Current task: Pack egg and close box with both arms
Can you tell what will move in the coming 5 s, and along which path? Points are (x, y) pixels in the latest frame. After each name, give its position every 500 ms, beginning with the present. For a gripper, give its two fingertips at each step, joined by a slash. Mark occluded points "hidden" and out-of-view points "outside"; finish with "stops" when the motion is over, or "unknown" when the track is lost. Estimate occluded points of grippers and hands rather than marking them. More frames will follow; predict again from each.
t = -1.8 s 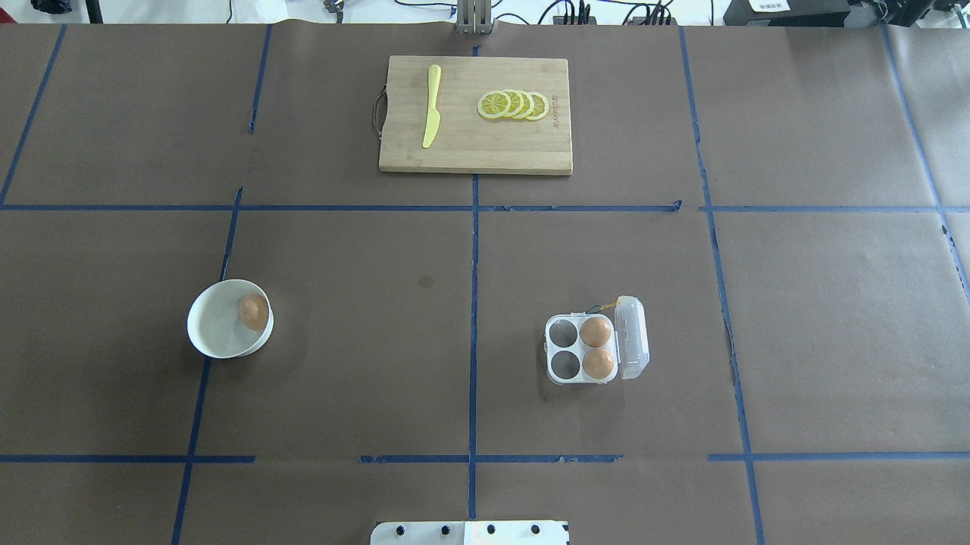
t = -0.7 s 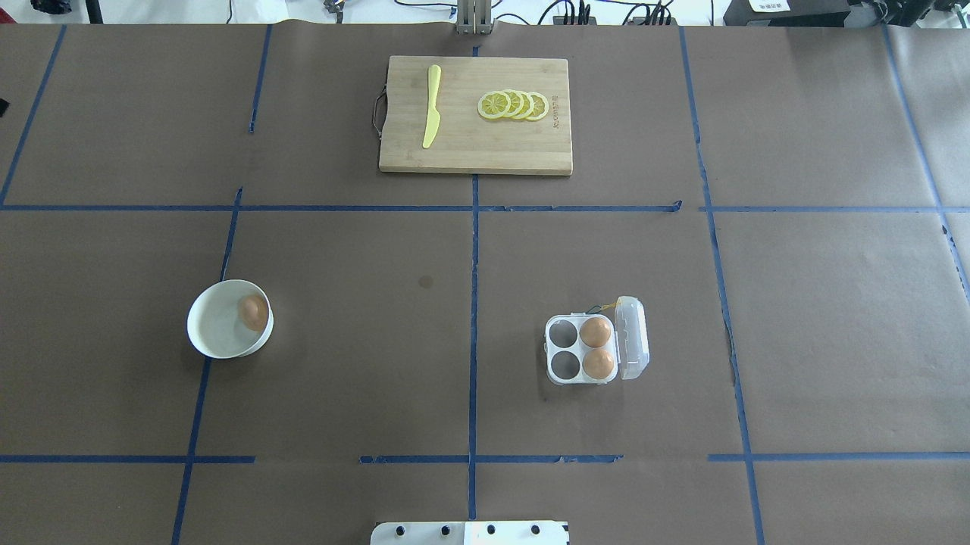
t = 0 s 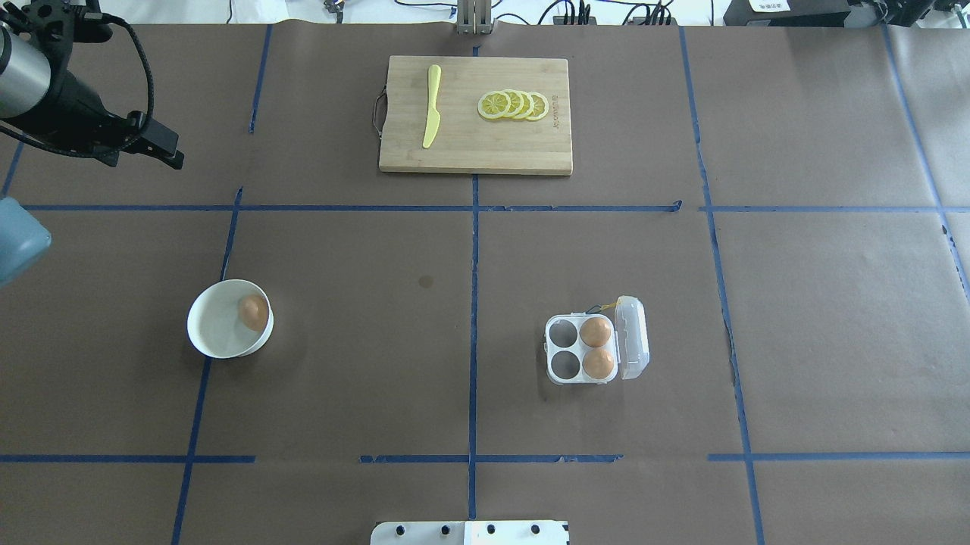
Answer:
brown egg: (253, 312) (253, 312) (253, 312) (253, 312) (253, 312) (253, 313) (249, 315) (241, 316) (232, 316) stops
robot's left gripper: (118, 163)/(179, 166) (141, 254)/(205, 242) (182, 297)/(235, 284) (201, 310)/(253, 298) (203, 311)/(254, 300) (210, 316)/(259, 306) (213, 324)/(262, 314) (212, 325)/(260, 316) stops

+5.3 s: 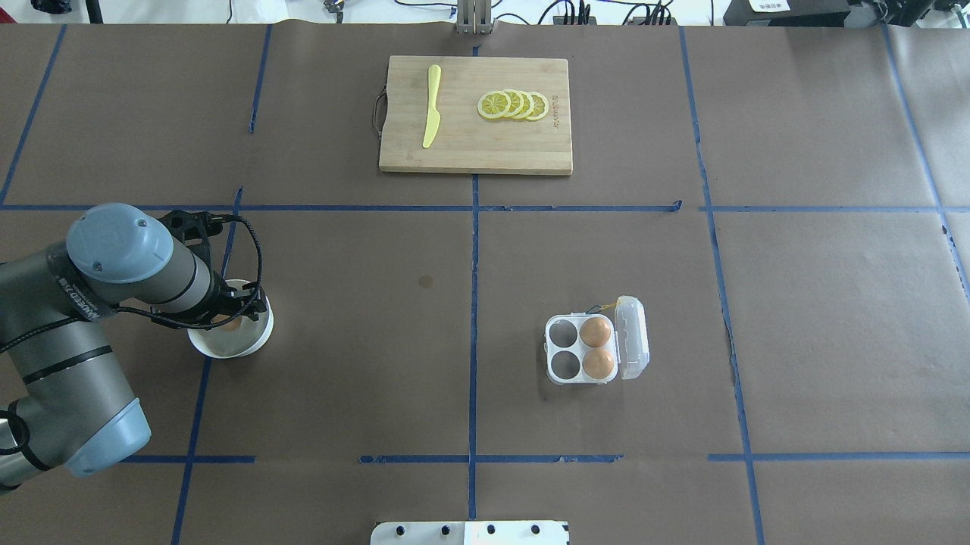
brown egg: (229, 316) (229, 316) (229, 316) (228, 316) (227, 314) (224, 309) (227, 292) (363, 253) (476, 276) (531, 298) (556, 312)
robot's left gripper: (210, 323)/(253, 315) (210, 323)/(253, 315) (211, 322)/(249, 315) (214, 320)/(246, 314) (214, 318)/(244, 312) (207, 315)/(238, 309) (216, 290)/(248, 284) (357, 250)/(388, 241) (472, 287)/(501, 280) (532, 309)/(560, 304) (547, 322)/(576, 317)

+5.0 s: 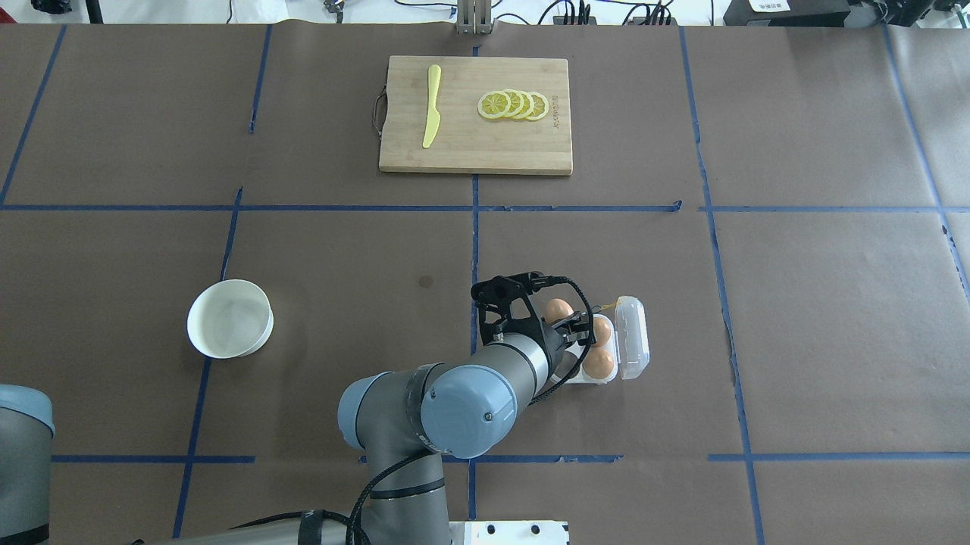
robot's left gripper: (548, 322)/(577, 318) (559, 323)/(593, 318) (524, 297)/(583, 290) (417, 236)/(478, 235) (236, 132)/(306, 142) (85, 52)/(165, 75) (44, 28)/(127, 54) (32, 31)/(115, 59) (9, 105)/(83, 129) outside outside
robot's right gripper: outside outside outside (932, 189)/outside (811, 255)/(844, 266) (710, 319)/(710, 319) (622, 336)/(622, 336) (517, 318)/(518, 318) (477, 258)/(523, 270) (602, 168)/(668, 179) (816, 152)/(877, 135)

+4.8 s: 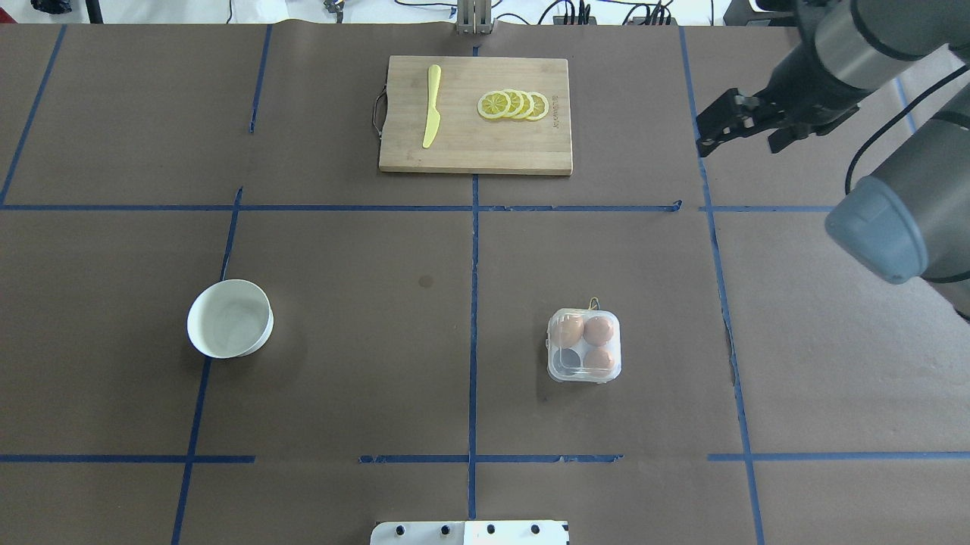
robot's right gripper: (707, 153)/(772, 149) (936, 165)/outside outside outside outside outside outside outside outside outside outside

